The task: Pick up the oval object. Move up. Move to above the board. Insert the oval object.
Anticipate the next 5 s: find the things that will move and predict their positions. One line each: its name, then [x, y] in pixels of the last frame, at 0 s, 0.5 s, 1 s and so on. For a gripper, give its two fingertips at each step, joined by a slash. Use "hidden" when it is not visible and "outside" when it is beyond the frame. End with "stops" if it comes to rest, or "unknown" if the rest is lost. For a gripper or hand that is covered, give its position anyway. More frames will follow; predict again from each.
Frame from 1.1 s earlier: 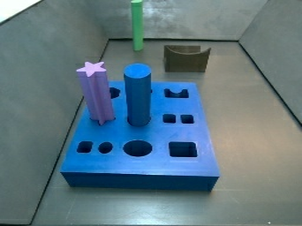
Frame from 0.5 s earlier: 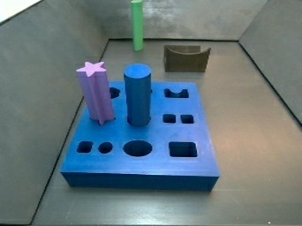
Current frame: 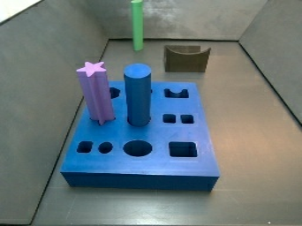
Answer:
green oval peg: [137, 25] [137, 25] [137, 25] [137, 25] [138, 25] [140, 23] [140, 16] [136, 8] [135, 3] stops
gripper: outside [145, 3]/[125, 7] [147, 7]/[131, 13] [140, 16]/[133, 19] [141, 15]/[134, 18] [143, 15]/[136, 18] [143, 2]/[136, 4] outside outside outside outside

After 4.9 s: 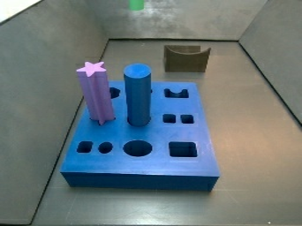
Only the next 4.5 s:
green oval peg: [136, 3] [137, 6] [139, 9] [131, 14] [117, 19] [120, 42] [124, 64] [128, 87] [135, 104] [136, 119]
gripper: outside outside outside outside outside outside [156, 43]/[120, 43] [146, 79]/[115, 78] [151, 94]/[122, 94] [154, 112]/[126, 111]

